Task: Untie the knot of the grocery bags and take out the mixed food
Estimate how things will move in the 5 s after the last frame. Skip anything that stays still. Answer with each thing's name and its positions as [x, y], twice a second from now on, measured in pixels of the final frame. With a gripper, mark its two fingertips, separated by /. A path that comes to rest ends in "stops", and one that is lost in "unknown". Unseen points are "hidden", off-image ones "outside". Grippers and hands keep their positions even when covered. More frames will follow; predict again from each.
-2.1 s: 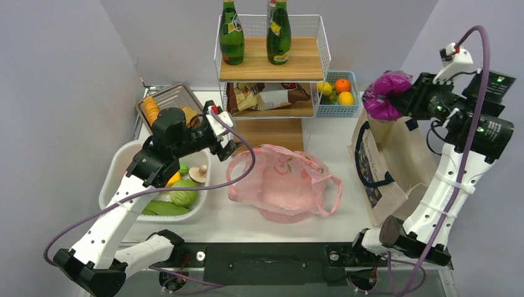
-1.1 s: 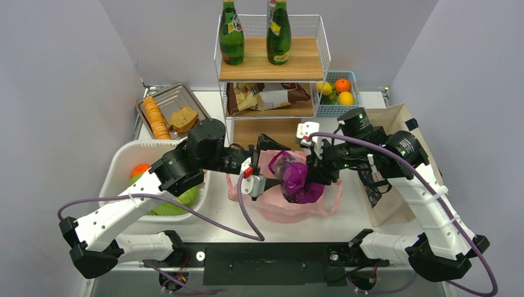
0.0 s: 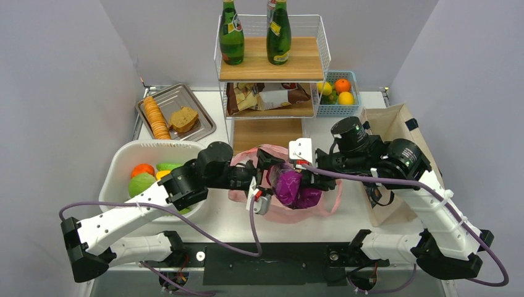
purple snack pouch: [295, 186] [292, 186] [283, 160] [283, 165] [280, 167] [286, 175] [290, 169] [297, 151] [298, 147] [296, 168] [295, 178]
robot's left gripper: [285, 162]/[278, 190] [280, 174]/[279, 179] [265, 160]/[266, 165] [271, 166]/[272, 171] [260, 153]/[264, 171] [271, 155]/[274, 182] [261, 160]/[265, 187] [259, 159]/[265, 182] [266, 142]/[276, 168] [273, 127]/[281, 159] [275, 156]/[278, 183]
robot's right gripper: [298, 184]/[298, 178] [298, 188]/[299, 162] [309, 172]/[319, 136] [283, 178]/[284, 147] [286, 162]/[286, 158] [291, 170]/[291, 167] [294, 160]/[295, 156] [307, 133]/[309, 132] [309, 136]/[310, 135] [301, 159]/[302, 156] [295, 171]/[295, 167]

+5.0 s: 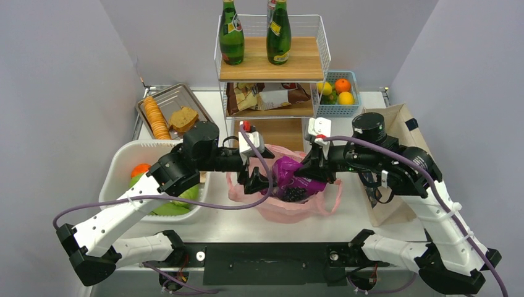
purple snack pouch: [295, 179] [292, 174] [275, 161] [238, 137] [209, 131] [209, 151] [240, 172] [249, 162] [251, 156] stops
pink plastic bag: [284, 183] [284, 183] [283, 183] [277, 180] [276, 178] [296, 185] [316, 194] stops
robot's left gripper: [275, 157]/[278, 184] [271, 167]/[272, 195] [269, 169]/[269, 171] [223, 141]/[225, 142] [196, 132]/[197, 132] [199, 152]/[200, 151] [237, 181]/[239, 181] [239, 156]/[253, 157] [227, 155]/[237, 176] [259, 182]/[252, 202] [253, 175]/[251, 180]
robot's right gripper: [294, 171]/[295, 168] [290, 169]/[291, 166] [288, 166]/[293, 148] [309, 166]/[325, 144] [303, 171]/[309, 160] [346, 179]/[347, 177] [353, 189]/[354, 187] stops

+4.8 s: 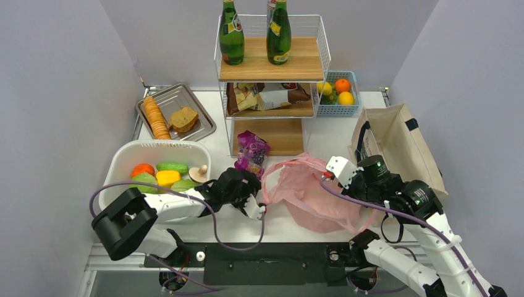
purple snack pouch: [251, 155] [247, 149] [248, 143] [250, 136] [251, 130] stops
pink plastic bag: [316, 193] [317, 190] [317, 187] [316, 184] stops
robot's left gripper: [255, 176]/[247, 193] [255, 169]/[255, 170] [255, 138]/[256, 141] [254, 138]/[259, 158] [245, 169]/[247, 192] [252, 163]/[256, 187] stops
robot's right gripper: [353, 190]/[354, 188] [353, 190]/[354, 189] [353, 191]/[354, 189] [338, 187]/[352, 167] [383, 155]/[413, 143] [423, 152]/[456, 148] [412, 156]/[436, 153] [391, 160]/[411, 155] [378, 197]/[400, 191] [378, 198]/[390, 195] [388, 170]/[389, 169]

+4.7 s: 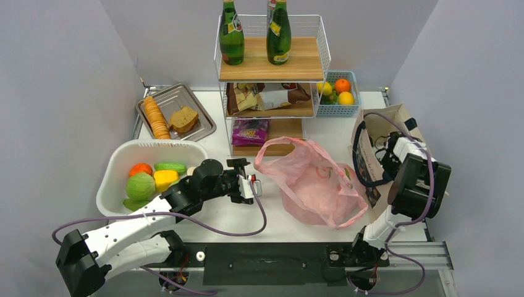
pink plastic bag: [314, 183] [314, 183] [314, 183] [314, 183] [317, 183] [301, 182] [289, 189] [284, 192] stops
beige canvas tote bag: [395, 165] [395, 165] [395, 165] [395, 165] [395, 165] [380, 170] [379, 179] [391, 175] [400, 168] stops
green glass bottle: hidden hidden hidden hidden hidden [364, 161] [359, 174] [363, 179] hidden hidden hidden
robot's left gripper: [250, 163]/[254, 187] [250, 163]/[254, 187] [249, 163]/[254, 187] [251, 159]/[258, 185] [297, 164]/[299, 189] [264, 203]/[263, 207] [283, 174]/[281, 192] [291, 162]/[295, 181] [283, 162]/[288, 181] [282, 164]/[286, 183] [279, 166]/[283, 185]
robot's right gripper: [381, 193]/[382, 193] [395, 156]/[397, 155] [390, 154]/[394, 154] [413, 128]/[445, 125] [409, 157]/[432, 154] [395, 162]/[397, 162] [390, 180]/[391, 178] [415, 151]/[442, 142] [410, 144]/[427, 138] [381, 169]/[402, 157] [368, 161]/[386, 148]

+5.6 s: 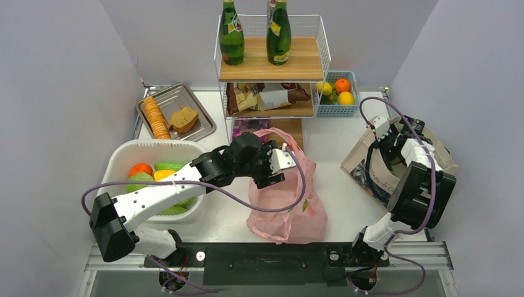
robot's left gripper: [274, 160]/[278, 178] [275, 156]/[279, 174] [275, 154]/[279, 172] [275, 153]/[280, 172] [278, 148]/[282, 167] [284, 142]/[288, 161] [286, 143]/[289, 162] [286, 141]/[289, 160] [283, 138]/[287, 157] stops
robot's right gripper: [370, 162]/[387, 149] [370, 158]/[379, 152] [382, 162]/[383, 161] [390, 167]/[391, 166] [396, 156]/[397, 155] [402, 156]/[406, 154] [386, 182]/[403, 169] [376, 177]/[390, 162] [379, 179]/[382, 175] [381, 172]/[382, 171] [390, 167]/[391, 166]

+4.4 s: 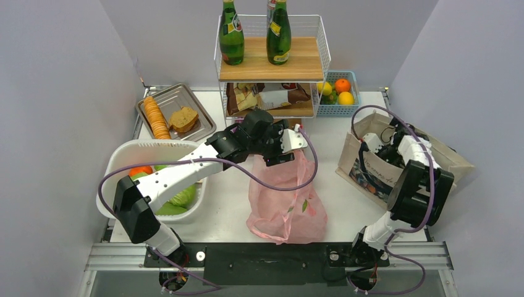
pink plastic bag: [286, 192] [286, 192] [286, 193] [286, 194] [286, 194] [285, 194] [281, 195] [281, 195] [281, 195] [281, 195] [275, 198]
beige canvas tote bag: [400, 164] [399, 165] [397, 164] [397, 164] [394, 168] [387, 174] [372, 183] [372, 181] [371, 184] [371, 185] [367, 184]
green glass bottle: hidden hidden hidden hidden hidden [370, 183] [356, 178] [355, 177] [356, 176] [357, 177] [346, 185]
robot's left gripper: [283, 138]/[286, 156] [283, 136]/[287, 154] [286, 131]/[291, 150] [333, 117]/[334, 139] [351, 136]/[348, 157] [366, 148]/[363, 159] [338, 179]/[333, 190] [361, 165]/[351, 182] [358, 170]/[347, 186] [359, 169]/[349, 184] [348, 183]/[337, 195]
robot's right gripper: [380, 176]/[381, 175] [389, 167]/[390, 166] [398, 155]/[400, 155] [408, 140]/[432, 130] [418, 146]/[431, 141] [386, 151]/[387, 150] [374, 154]/[375, 153] [371, 153]/[372, 153] [371, 156]/[372, 155] stops

